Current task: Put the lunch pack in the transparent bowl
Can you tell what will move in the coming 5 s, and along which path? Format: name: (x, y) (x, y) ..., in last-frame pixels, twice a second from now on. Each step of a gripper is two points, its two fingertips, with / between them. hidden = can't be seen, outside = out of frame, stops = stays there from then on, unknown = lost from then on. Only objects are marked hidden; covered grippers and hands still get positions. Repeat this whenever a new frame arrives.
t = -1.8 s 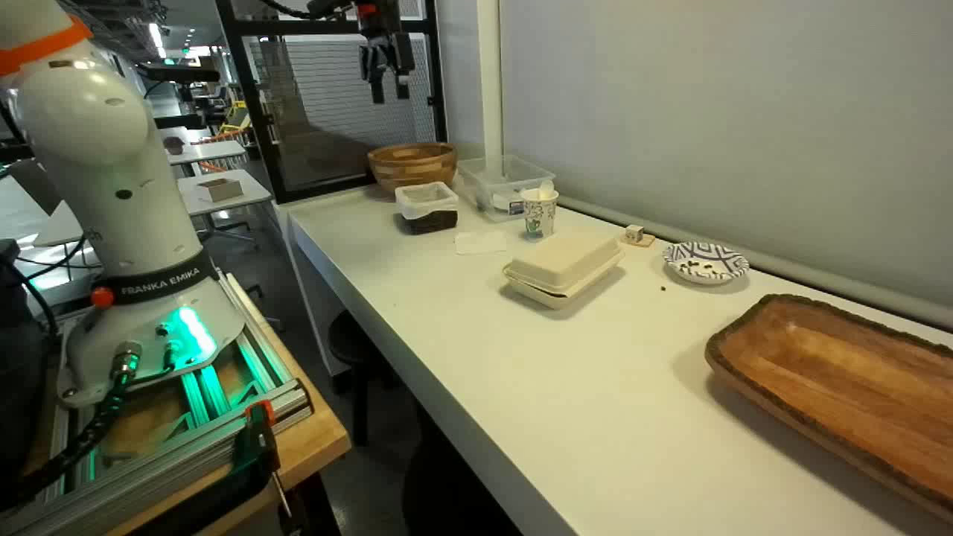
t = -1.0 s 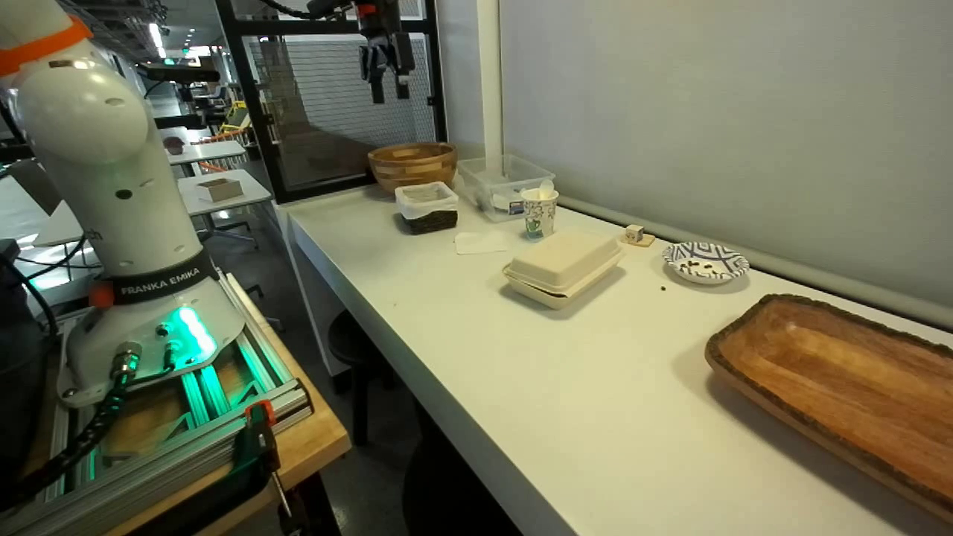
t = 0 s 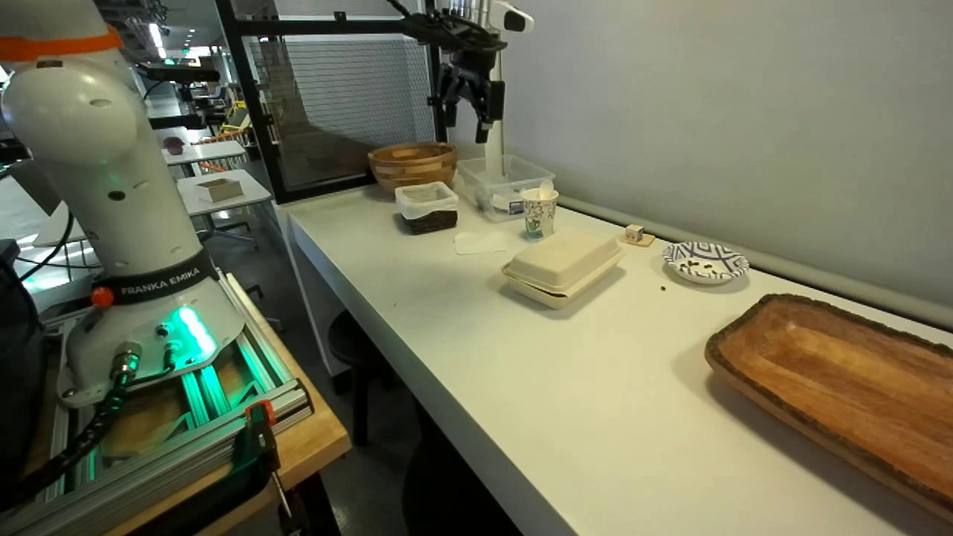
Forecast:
beige clamshell lunch box: (563, 270) (563, 270) (563, 270) (563, 270) (563, 270) (563, 270) (563, 270) (561, 269) (558, 266) (554, 251) (548, 202)
gripper: (482, 144)/(453, 129) (503, 162)/(473, 147) (533, 180)/(496, 160) (580, 212)/(536, 192) (581, 220)/(540, 196) (596, 246)/(556, 216) (603, 277)/(567, 243) (601, 284)/(571, 248) (588, 280)/(568, 251) (581, 266)/(568, 245) (584, 216)/(572, 194)

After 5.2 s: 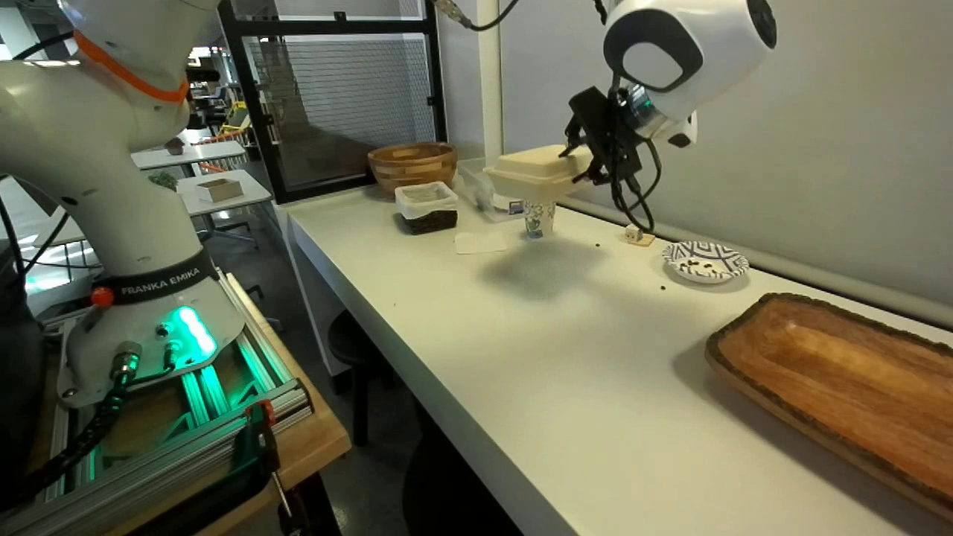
beige clamshell lunch box: (541, 173) (520, 139) (518, 136) (492, 145) (485, 152) (489, 156) (489, 158) (491, 158) (499, 150) (513, 160) (508, 174)
gripper: (575, 183)/(562, 161) (550, 144)/(538, 124) (553, 144)/(540, 125) (520, 143)/(507, 128) (515, 154)/(501, 142) (515, 146)/(500, 137) (515, 146)/(499, 138) (512, 150)/(496, 144) (519, 137)/(503, 134) (531, 140)/(515, 140) (527, 137)/(502, 135)

